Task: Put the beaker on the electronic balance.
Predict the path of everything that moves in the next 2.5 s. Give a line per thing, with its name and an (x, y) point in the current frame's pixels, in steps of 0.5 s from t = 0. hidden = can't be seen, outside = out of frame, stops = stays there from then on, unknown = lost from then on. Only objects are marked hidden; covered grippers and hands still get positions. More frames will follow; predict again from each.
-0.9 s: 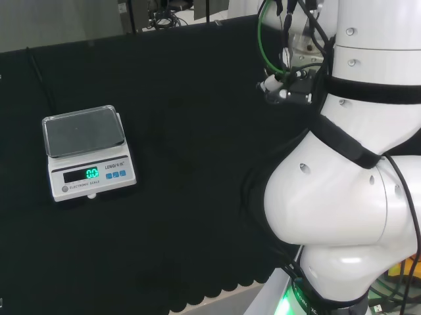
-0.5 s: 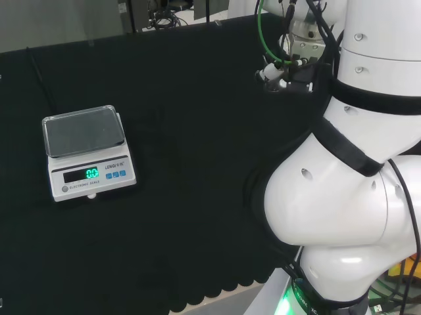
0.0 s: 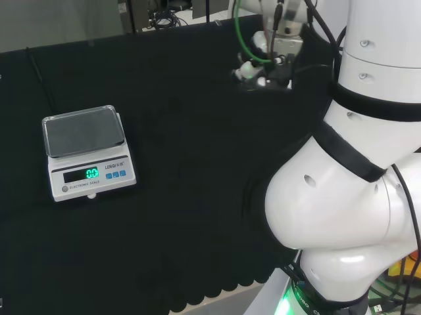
clear glass beaker: (249, 73) (176, 85) (109, 99) (89, 114) (87, 121) (89, 121)
robot's hand: (244, 70) (176, 79) (100, 97) (73, 114) (77, 119) (81, 119)

